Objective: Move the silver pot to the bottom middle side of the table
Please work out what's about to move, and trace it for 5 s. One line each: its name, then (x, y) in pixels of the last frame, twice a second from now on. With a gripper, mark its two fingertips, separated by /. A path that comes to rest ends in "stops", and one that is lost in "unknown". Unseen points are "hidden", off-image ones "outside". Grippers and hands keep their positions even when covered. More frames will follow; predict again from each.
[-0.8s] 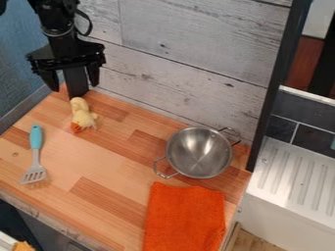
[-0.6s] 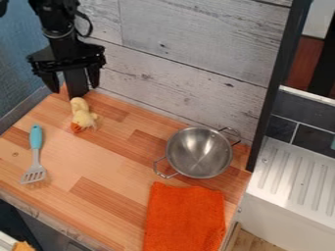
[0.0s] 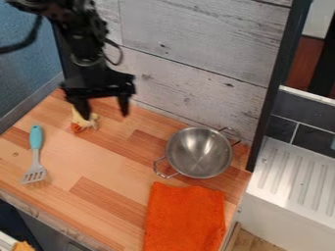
silver pot: (199, 152) (199, 152) (199, 152) (199, 152) (198, 153) (177, 142) (133, 125) (93, 138) (83, 171) (83, 193) (82, 196)
black robot gripper: (87, 119)/(125, 116) (122, 128)/(158, 127) (138, 140)/(166, 142) (155, 153)/(174, 156) (161, 156)/(172, 159) (143, 144)/(150, 145) (98, 128)/(107, 129) (57, 141)/(66, 143) (47, 173)/(56, 175) (46, 194)/(55, 196) (40, 198)/(68, 198)

